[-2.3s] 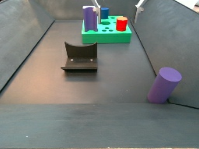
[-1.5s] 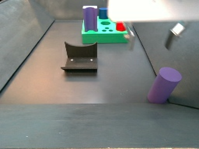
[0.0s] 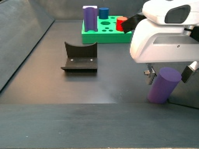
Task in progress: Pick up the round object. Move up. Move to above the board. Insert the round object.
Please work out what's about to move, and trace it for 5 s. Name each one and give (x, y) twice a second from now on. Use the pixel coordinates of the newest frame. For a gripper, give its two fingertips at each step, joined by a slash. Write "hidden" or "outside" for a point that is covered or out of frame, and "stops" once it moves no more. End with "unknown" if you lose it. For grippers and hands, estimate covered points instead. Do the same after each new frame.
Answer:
purple cylinder: (164, 85) (163, 85) (161, 84) (162, 82) (167, 73) (171, 61) (177, 44) (181, 27) (185, 12) (177, 3) (161, 1)
gripper: (151, 82)/(181, 80) (160, 82)/(174, 81) (158, 80)/(171, 79) (158, 78)/(172, 77) (164, 68)/(179, 67) (167, 55)/(183, 55) (173, 36)/(193, 36) (187, 6)/outside outside outside outside

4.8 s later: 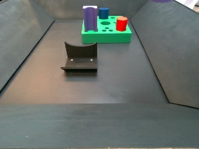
purple cylinder: (161, 1) hidden hidden hidden hidden hidden (110, 2) (107, 5) (106, 7) (106, 9) (106, 12)
gripper: outside outside outside outside outside outside outside outside outside (102, 2)/(110, 2) (102, 6)/(110, 6)

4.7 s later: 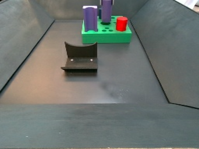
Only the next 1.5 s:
purple cylinder: (106, 11) (106, 13) (104, 15) (105, 19)
gripper: (103, 4)/(110, 4) (102, 7)/(110, 7) (100, 13)/(107, 12) (101, 18)/(108, 18)

